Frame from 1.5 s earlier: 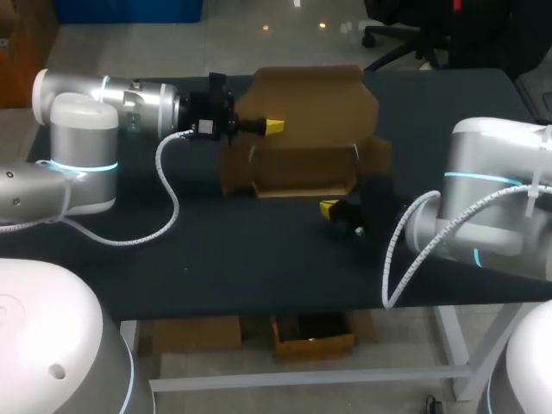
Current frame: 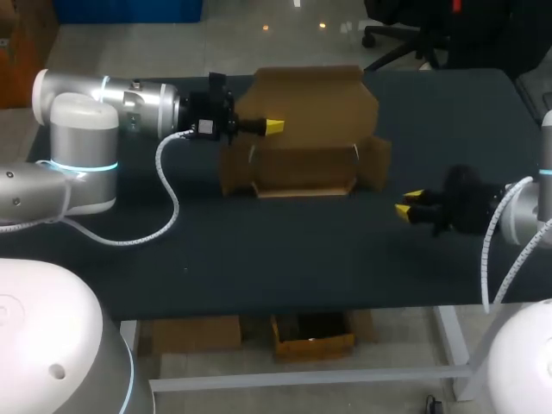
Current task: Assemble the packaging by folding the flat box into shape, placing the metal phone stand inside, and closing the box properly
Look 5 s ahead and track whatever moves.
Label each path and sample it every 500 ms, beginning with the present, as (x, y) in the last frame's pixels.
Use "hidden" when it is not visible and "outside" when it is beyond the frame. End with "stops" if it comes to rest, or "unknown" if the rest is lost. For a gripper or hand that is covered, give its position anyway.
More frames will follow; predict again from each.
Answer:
robot's right gripper: (408, 203) (420, 194) (410, 180) (395, 168) (383, 164) (380, 167) (379, 172) (377, 177) (373, 180) (367, 184) (359, 188)

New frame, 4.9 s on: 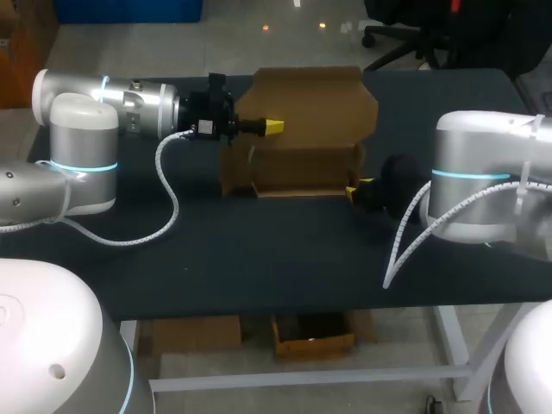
robot's right gripper: (361, 188) (351, 189) (360, 197) (373, 205) (387, 205) (400, 197) (402, 194) (401, 193) (399, 190) (390, 182) (378, 178)

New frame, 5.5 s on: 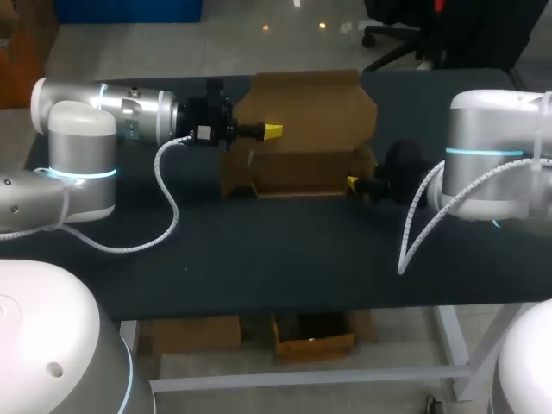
robot's right gripper: (363, 175) (354, 180) (350, 182) (355, 190) (352, 193) (365, 205) (379, 210) (389, 195) (387, 186) stops

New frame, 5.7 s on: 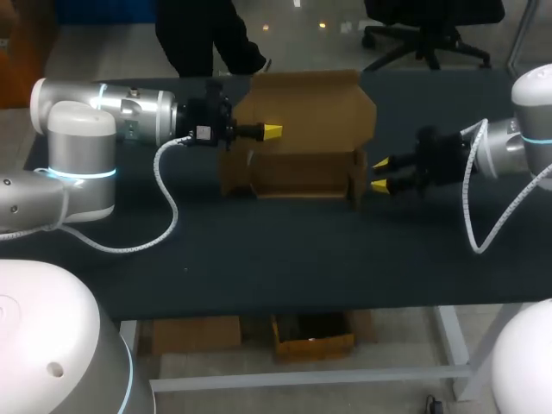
robot's right gripper: (380, 175) (370, 174) (360, 177) (357, 181) (355, 181) (356, 178) (356, 174) stops

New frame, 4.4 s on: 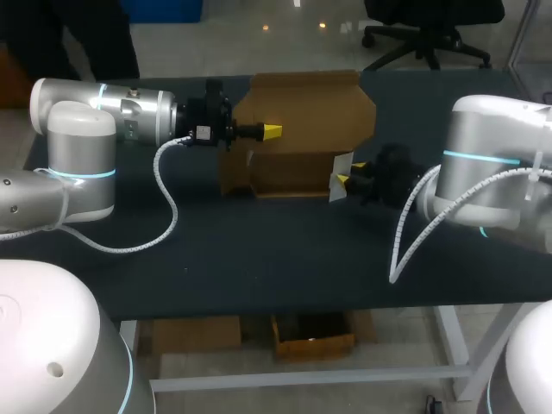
robot's right gripper: (352, 174) (352, 173) (352, 173) (354, 173) (352, 172) (350, 170) (348, 168) stops

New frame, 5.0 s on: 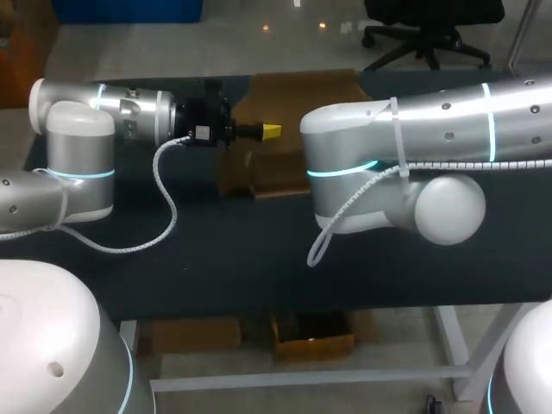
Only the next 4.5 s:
brown cardboard box: (296, 135) (295, 134) (293, 145) (310, 149) (328, 146) (342, 138) (359, 125) (373, 107) (355, 105) (336, 119)
robot's left gripper: (273, 128) (272, 127) (262, 121) (248, 129) (226, 129) (216, 133) (212, 135) (213, 132) (208, 131) (204, 136)
robot's right gripper: (347, 164) (347, 163) (347, 164) (359, 166) (371, 160) (381, 157) (392, 152) (394, 149) (396, 154) (393, 162)

